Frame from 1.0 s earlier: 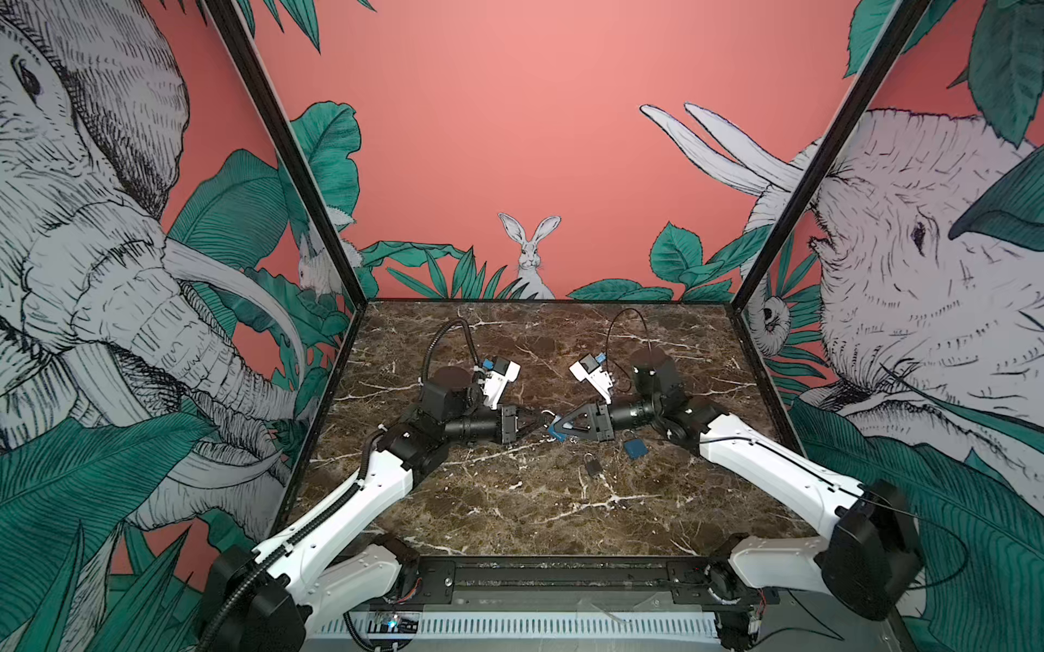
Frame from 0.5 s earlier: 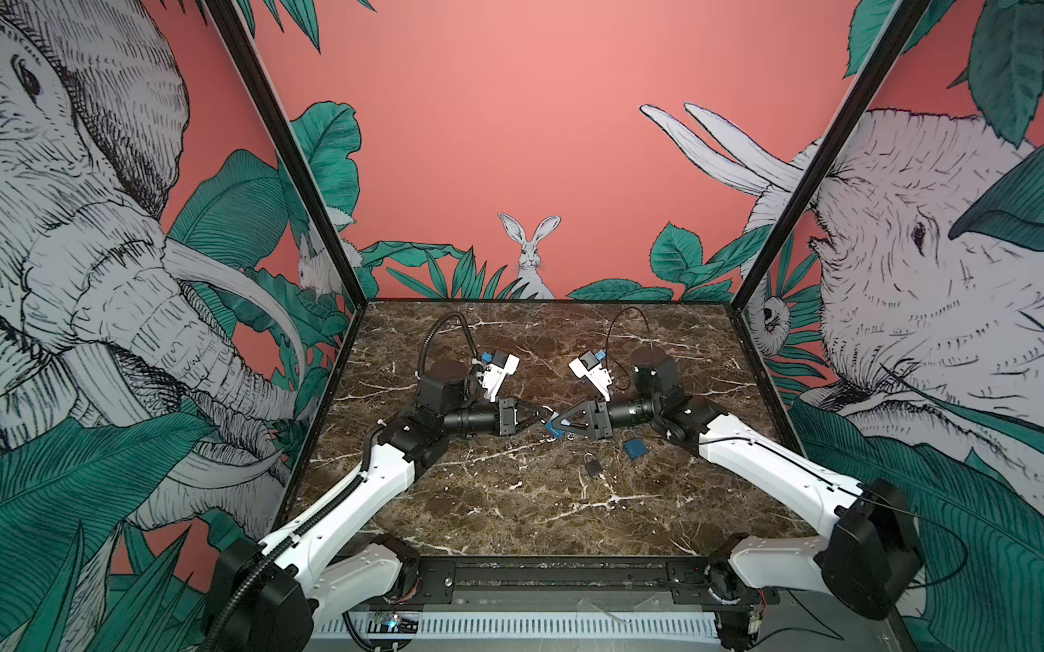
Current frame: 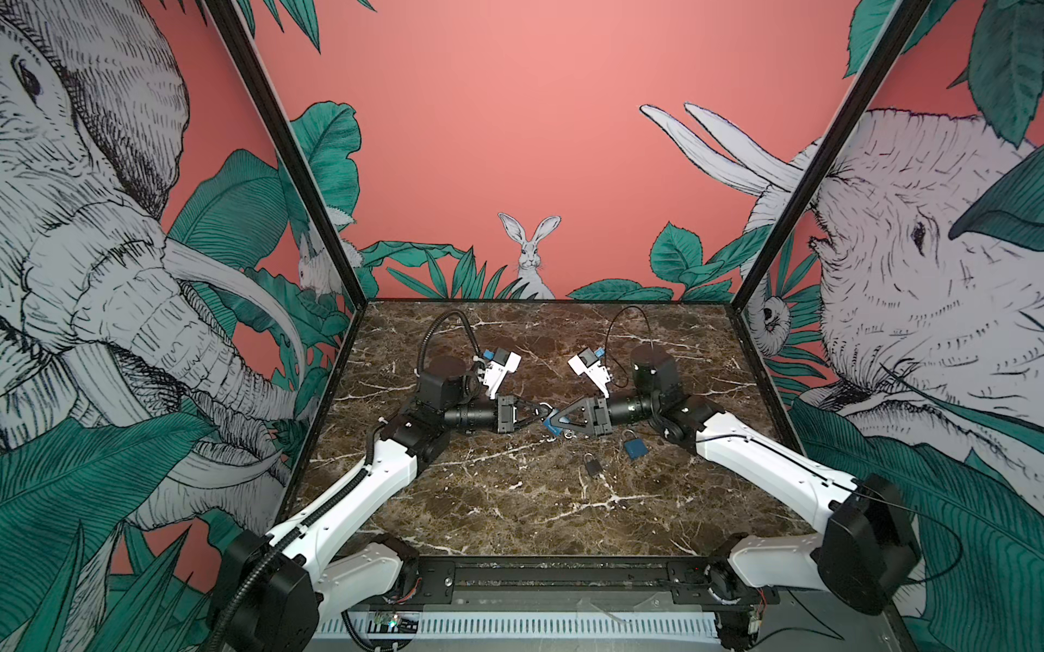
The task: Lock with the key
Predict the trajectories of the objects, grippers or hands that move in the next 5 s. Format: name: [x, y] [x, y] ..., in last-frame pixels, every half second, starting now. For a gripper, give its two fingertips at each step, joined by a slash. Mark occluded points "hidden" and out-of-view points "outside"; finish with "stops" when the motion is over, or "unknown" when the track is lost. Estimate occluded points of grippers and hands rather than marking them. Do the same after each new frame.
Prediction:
blue padlock: [551, 422] [549, 419] [541, 410] [538, 406] [538, 406] [538, 404] [535, 404] [519, 390] [535, 412] [549, 431] [554, 433]
small silver key: [546, 421] [546, 420] [550, 418] [551, 416] [550, 415] [550, 414] [548, 414] [555, 419] [570, 414] [582, 411] [581, 411]
left gripper: [542, 407]/[542, 414] [538, 406]/[538, 412] [531, 401]/[531, 406] [528, 399]/[528, 404] [528, 399]/[528, 404] [528, 398]/[528, 403] [525, 398]/[525, 403] [506, 383]/[506, 388] [527, 403]/[526, 408] [546, 419]/[543, 424] [553, 422]/[548, 427]
right gripper: [550, 419]/[550, 424] [549, 419]/[549, 423] [552, 418]/[552, 423] [553, 416]/[553, 421] [552, 413]/[552, 418] [551, 412]/[551, 417] [550, 412]/[550, 417] [558, 419]/[558, 424] [572, 413]/[572, 418] [584, 409]/[584, 414] [582, 409]/[582, 414]

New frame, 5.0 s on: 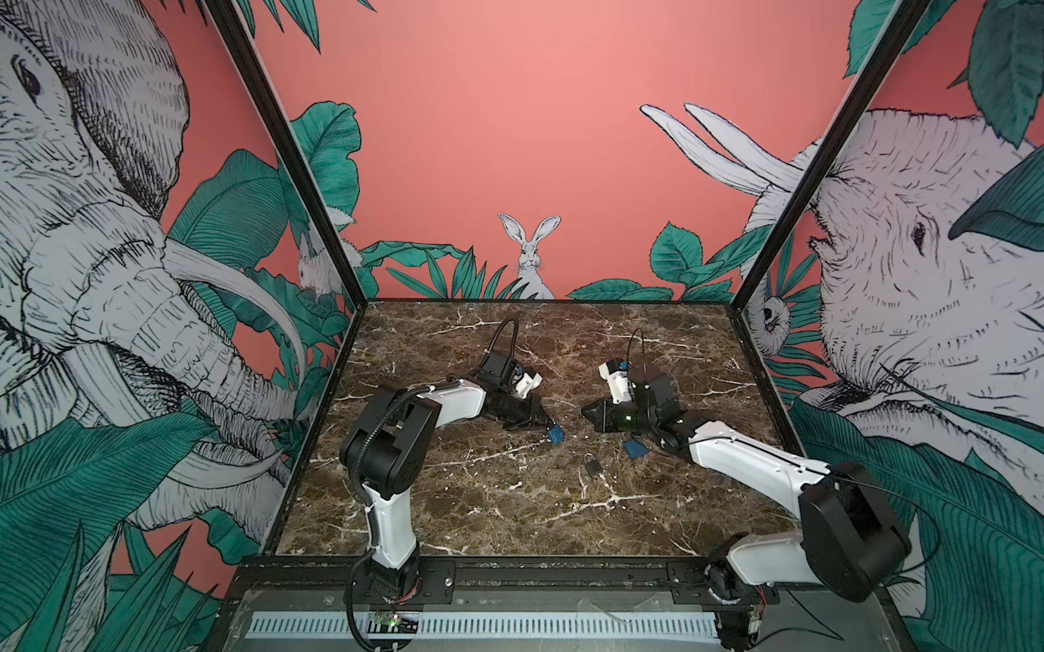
small silver key: [581, 411] [579, 411] [577, 418] [570, 426] [567, 431] hidden hidden hidden hidden hidden hidden
left gripper: [553, 422]/[548, 427] [555, 424]/[550, 429] [550, 418]/[545, 424] [539, 412]/[533, 419] [534, 410]/[527, 416] [531, 405]/[525, 411] [511, 389]/[506, 400] [483, 376]/[479, 392] [454, 372]/[452, 391] [435, 387]/[433, 405] [445, 401]/[442, 417]
right gripper: [582, 409]/[582, 414] [579, 409]/[579, 414] [577, 415]/[577, 420] [569, 422]/[569, 427] [564, 426]/[565, 431] [567, 415]/[569, 422] [587, 398]/[591, 411] [625, 390]/[630, 407] [675, 390]/[679, 409] [678, 405]/[679, 422] [666, 403]/[667, 420]

